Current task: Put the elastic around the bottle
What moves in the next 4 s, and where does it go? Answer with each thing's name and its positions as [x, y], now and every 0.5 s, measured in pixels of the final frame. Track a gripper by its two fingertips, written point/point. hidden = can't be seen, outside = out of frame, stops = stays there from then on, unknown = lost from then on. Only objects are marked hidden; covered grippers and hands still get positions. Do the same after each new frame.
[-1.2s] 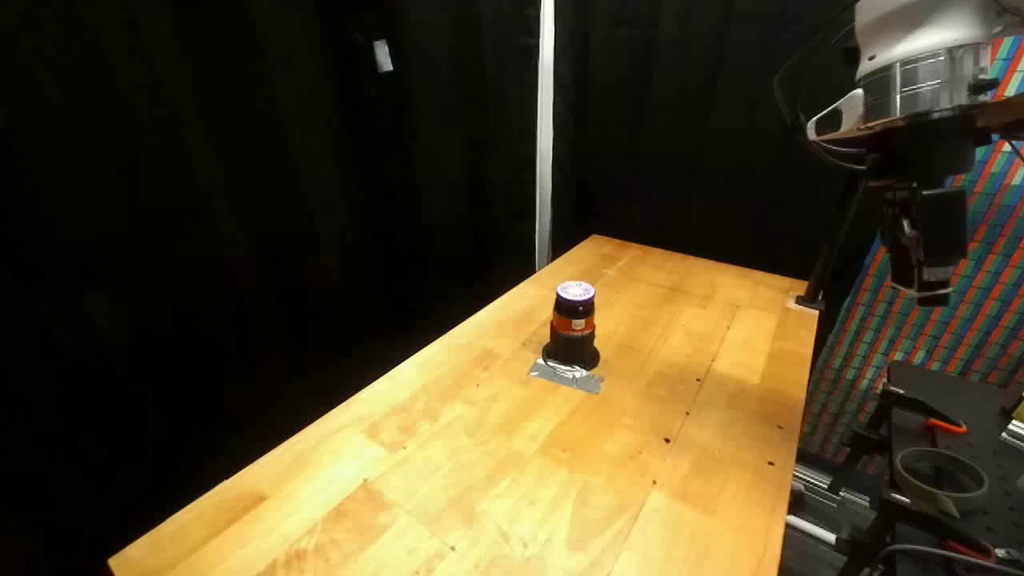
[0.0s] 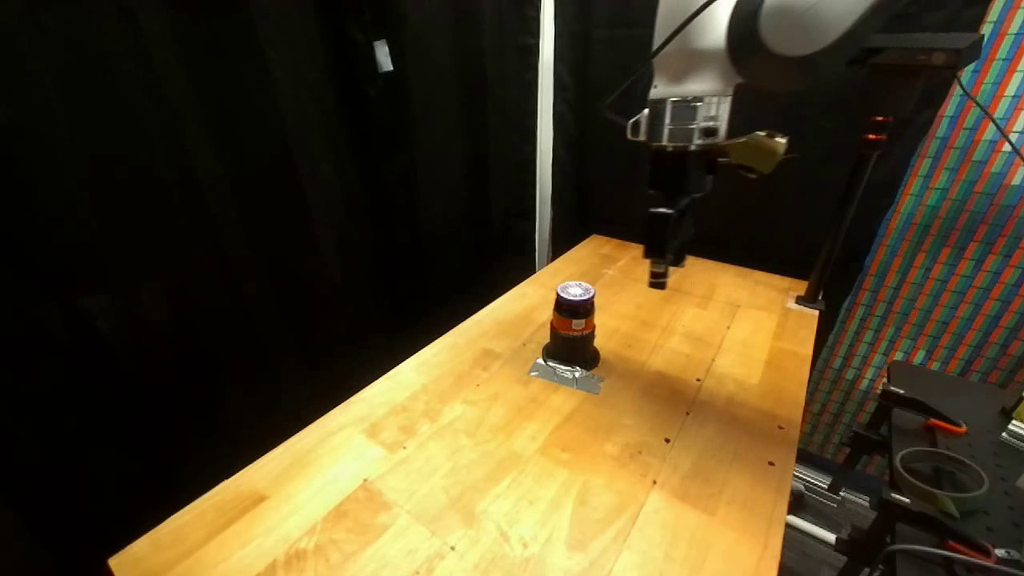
black elastic band: [666, 275] [585, 276] [564, 282] [563, 290] [568, 296] [575, 300] stops
gripper: [678, 266]/[662, 287] [597, 266]/[575, 287] [576, 275]/[552, 295] [575, 280]/[551, 301] [579, 288]/[556, 309] [591, 288]/[567, 308] [609, 297]/[586, 316] [616, 306]/[599, 318] [601, 300]/[597, 303]

